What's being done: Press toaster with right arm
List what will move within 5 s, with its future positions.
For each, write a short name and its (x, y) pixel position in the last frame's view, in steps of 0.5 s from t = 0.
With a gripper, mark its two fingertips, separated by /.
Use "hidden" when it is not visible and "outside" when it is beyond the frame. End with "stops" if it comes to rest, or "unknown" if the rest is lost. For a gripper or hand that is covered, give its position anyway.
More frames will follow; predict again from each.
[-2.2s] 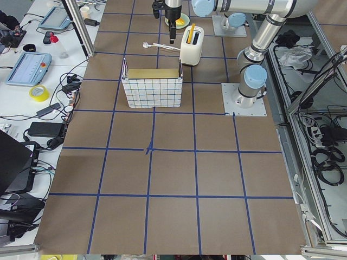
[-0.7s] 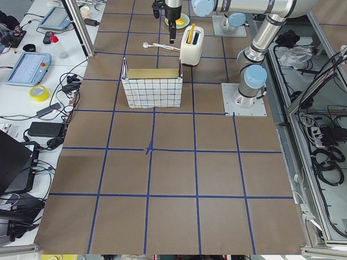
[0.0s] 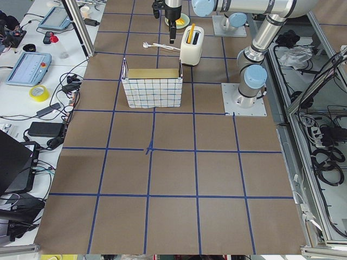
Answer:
right gripper: outside outside outside outside (197, 19)/(198, 19) (196, 21)/(198, 20) (195, 23)/(197, 23) (194, 24)/(196, 24) (194, 25)/(196, 24) (194, 26)/(196, 25) (197, 27)/(198, 27)

